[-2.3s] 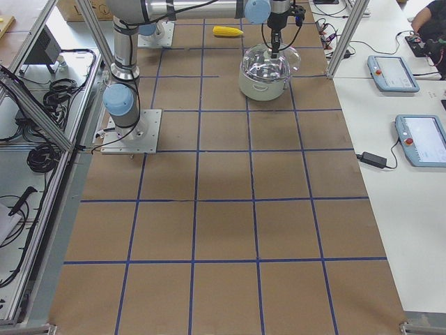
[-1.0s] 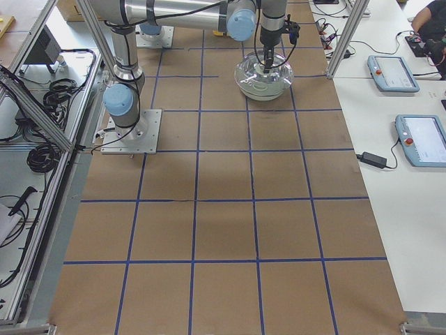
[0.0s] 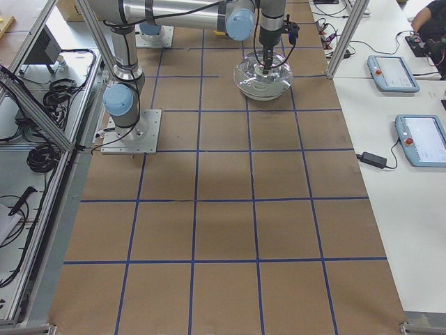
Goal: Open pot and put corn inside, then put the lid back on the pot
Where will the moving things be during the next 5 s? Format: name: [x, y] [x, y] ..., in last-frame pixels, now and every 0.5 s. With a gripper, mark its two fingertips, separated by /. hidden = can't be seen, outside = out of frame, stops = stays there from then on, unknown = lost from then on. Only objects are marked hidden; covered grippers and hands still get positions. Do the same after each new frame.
glass pot lid: [263, 75] [263, 75] [262, 76] [262, 77] [262, 79] [262, 80] [262, 76] [262, 67] [263, 58] [264, 55] [266, 58]
yellow corn cob: [227, 31] hidden hidden [271, 46] [269, 54] [267, 64] [266, 70] [264, 72] stops
robot's left gripper: [228, 32]/[228, 35] [236, 30]/[235, 33] [250, 25]/[251, 29] [266, 43]/[267, 46] [272, 59]/[272, 61] [269, 61]/[270, 67] [268, 54]/[269, 65] [269, 33]/[270, 44] [261, 10]/[261, 19] outside/[242, 2] outside
robot's right gripper: [266, 66]/[266, 74] [265, 66]/[266, 74] [265, 66]/[266, 74] [265, 67]/[266, 75] [265, 71]/[265, 79] [265, 72]/[265, 80] [265, 71]/[265, 79] [265, 57]/[265, 65] [262, 45]/[263, 52] [267, 48]/[268, 55] [268, 52]/[270, 59]

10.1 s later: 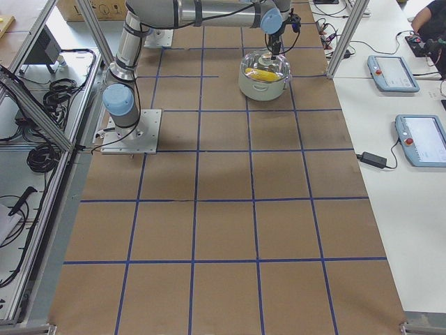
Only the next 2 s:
robot's right gripper: [271, 46]/[274, 58] [278, 39]/[281, 51] [277, 49]/[280, 63] [263, 58]/[264, 72] [260, 57]/[261, 72]

